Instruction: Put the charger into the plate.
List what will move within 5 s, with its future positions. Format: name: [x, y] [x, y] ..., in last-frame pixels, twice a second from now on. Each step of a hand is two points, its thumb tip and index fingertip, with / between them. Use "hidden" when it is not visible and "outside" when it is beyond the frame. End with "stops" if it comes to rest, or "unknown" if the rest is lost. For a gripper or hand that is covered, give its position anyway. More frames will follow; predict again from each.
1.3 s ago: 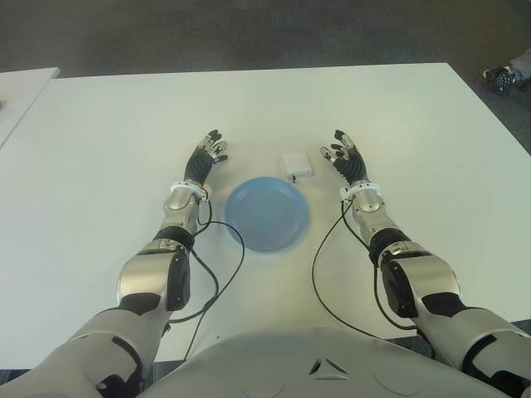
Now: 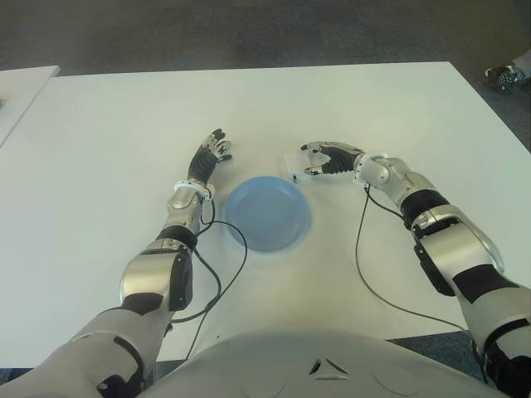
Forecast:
white charger: [298, 166] [298, 166] [298, 166] [298, 166] [298, 166] [299, 167] [300, 170] [301, 175] [305, 179] [312, 184] [318, 188]
right robot hand: [305, 171]/[301, 148] [302, 165]/[300, 143] [299, 159]/[300, 137] [296, 153]/[299, 131] [297, 159]/[300, 138] [297, 164]/[300, 142] [298, 169]/[300, 144] [300, 176]/[302, 145] [304, 181]/[305, 146] [313, 184]/[314, 149] [321, 187]/[322, 151]

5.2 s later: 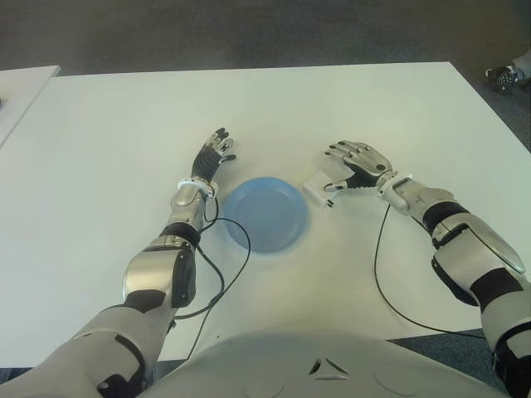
right robot hand: [324, 188]/[325, 153] [324, 187]/[325, 151] [323, 185]/[325, 149] [321, 168]/[327, 129] [320, 161]/[326, 118] [319, 163]/[327, 121] [312, 167]/[328, 132] [312, 169]/[337, 143] [309, 177]/[337, 155] [306, 180]/[333, 160] [302, 183]/[329, 162]

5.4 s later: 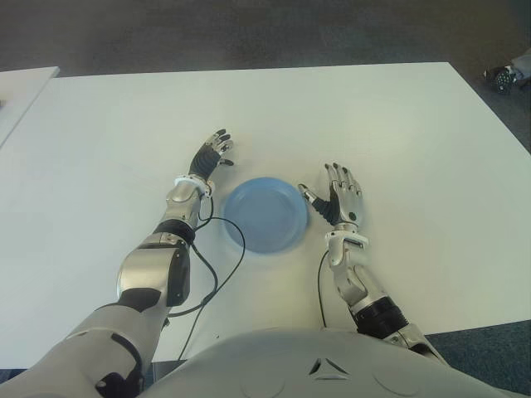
right robot hand: [300, 185]/[326, 165] [297, 189]/[323, 168] [298, 191]/[322, 171] [298, 192]/[322, 171] [299, 191]/[323, 170] [311, 196]/[338, 174] [316, 193]/[342, 172] [316, 193]/[342, 172] [316, 193]/[342, 172] [314, 193]/[340, 172] [309, 197]/[331, 177]

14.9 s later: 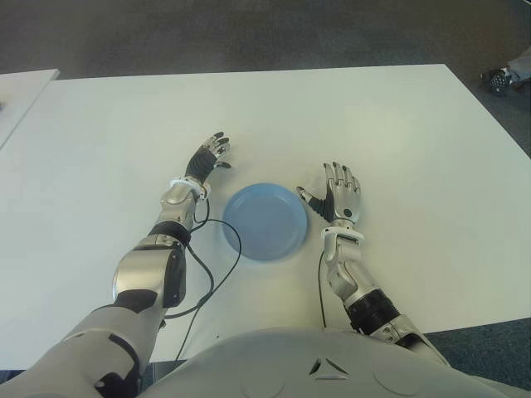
right robot hand: [298, 187]/[324, 163] [298, 188]/[324, 163] [298, 188]/[324, 163] [299, 192]/[324, 167] [300, 195]/[324, 172] [301, 197]/[324, 175] [301, 197]/[324, 175] [301, 196]/[324, 173] [302, 196]/[328, 176] stops

